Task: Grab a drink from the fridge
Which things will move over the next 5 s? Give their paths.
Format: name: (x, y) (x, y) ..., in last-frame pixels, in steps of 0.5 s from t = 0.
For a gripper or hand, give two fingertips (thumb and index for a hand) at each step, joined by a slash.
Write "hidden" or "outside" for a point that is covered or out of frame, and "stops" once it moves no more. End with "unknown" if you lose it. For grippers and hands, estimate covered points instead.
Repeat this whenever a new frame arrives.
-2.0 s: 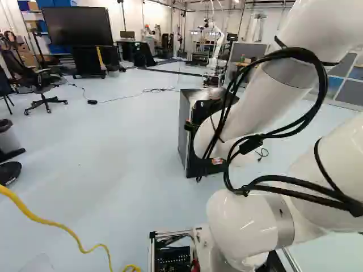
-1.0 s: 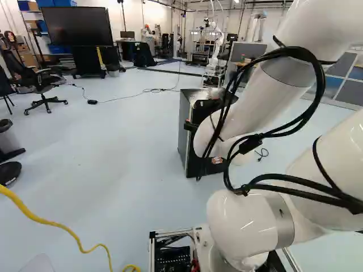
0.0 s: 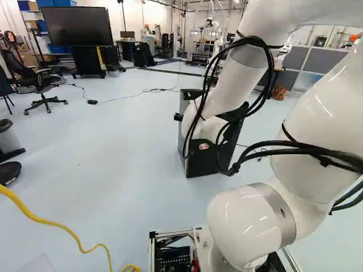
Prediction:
robot's right gripper: (178, 115)/(201, 114) (173, 112)/(196, 113) (170, 110)/(193, 112) (170, 111)/(192, 114) (175, 112)/(196, 117) (182, 113)/(202, 120) (185, 114)/(204, 121) (185, 111)/(203, 119) (188, 110)/(206, 118) (191, 109)/(208, 118) (195, 110)/(212, 118)

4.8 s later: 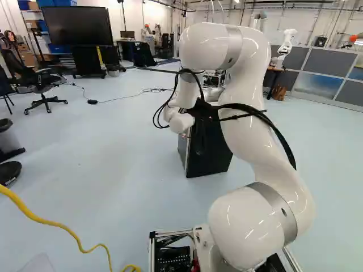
black mini fridge door: (213, 142) (214, 144) (218, 150) (220, 151) (223, 154) (227, 156) (233, 158) (238, 159) (242, 159) (248, 159) (253, 158)
robot's right gripper: (193, 109)/(210, 118) (199, 111)/(216, 120) (205, 114)/(223, 124) (212, 118)/(231, 128) (218, 123)/(239, 134) (226, 128)/(247, 140) (234, 134)/(257, 148) (244, 140)/(269, 156) (254, 139)/(278, 157) (268, 140)/(291, 160) (281, 142)/(303, 164)

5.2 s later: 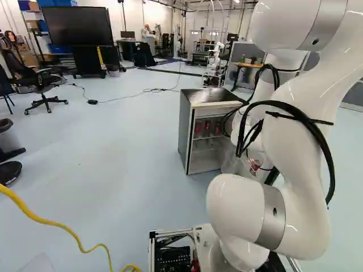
robot's right gripper: (285, 143)/(307, 164) (296, 143)/(317, 165) (303, 142)/(322, 165) (301, 144)/(322, 167) (293, 144)/(318, 166) (276, 139)/(304, 157) (254, 133)/(282, 146) (233, 130)/(259, 138) (221, 129)/(244, 133) (215, 129)/(235, 131) (211, 129)/(230, 131)

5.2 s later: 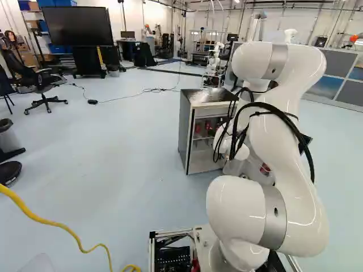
human hand on the left: outside outside outside outside outside outside outside outside outside (286, 100)/(285, 103) (250, 78)/(249, 81)
robot's right gripper: (210, 129)/(229, 130) (208, 129)/(226, 130) (207, 129)/(223, 130) (205, 128)/(221, 129) (205, 126)/(221, 126) (207, 125)/(222, 125) (209, 126)/(224, 126) (209, 126)/(224, 127) (209, 126)/(224, 127) (212, 126)/(220, 126) (214, 124)/(219, 124)

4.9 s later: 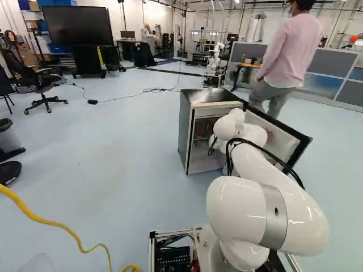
human hand on the left: (255, 80)/(254, 83) (231, 71)/(231, 74) (213, 57)/(212, 59) (210, 58)/(209, 61) outside outside outside outside outside outside outside
robot's right gripper: (214, 125)/(219, 125) (214, 122)/(219, 122) (214, 124)/(220, 124) (215, 124)/(220, 124) (215, 123)/(220, 123) (214, 123)/(220, 123) (213, 122)/(219, 122) (213, 120)/(219, 121) (214, 116)/(220, 116) (214, 111)/(222, 111) (215, 106)/(223, 106)

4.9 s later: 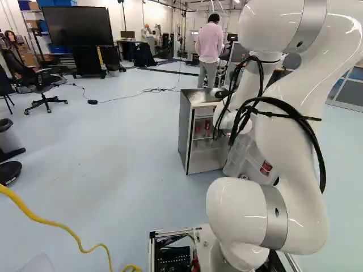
human hand on the left: outside outside outside (204, 62)/(204, 64) outside outside (252, 81)/(250, 84) (304, 93)/(302, 96) outside outside outside
human hand on the right: outside outside (221, 64)/(220, 66) (227, 69)/(225, 71) outside outside outside outside outside outside outside
robot's right gripper: (215, 107)/(222, 107) (216, 102)/(223, 102) (216, 95)/(223, 95) (214, 92)/(221, 92) (210, 91)/(217, 91) (207, 91)/(213, 91) (204, 91)/(216, 91) (203, 90)/(221, 89) (210, 86)/(229, 85) (220, 85)/(240, 84) (232, 87)/(253, 89)

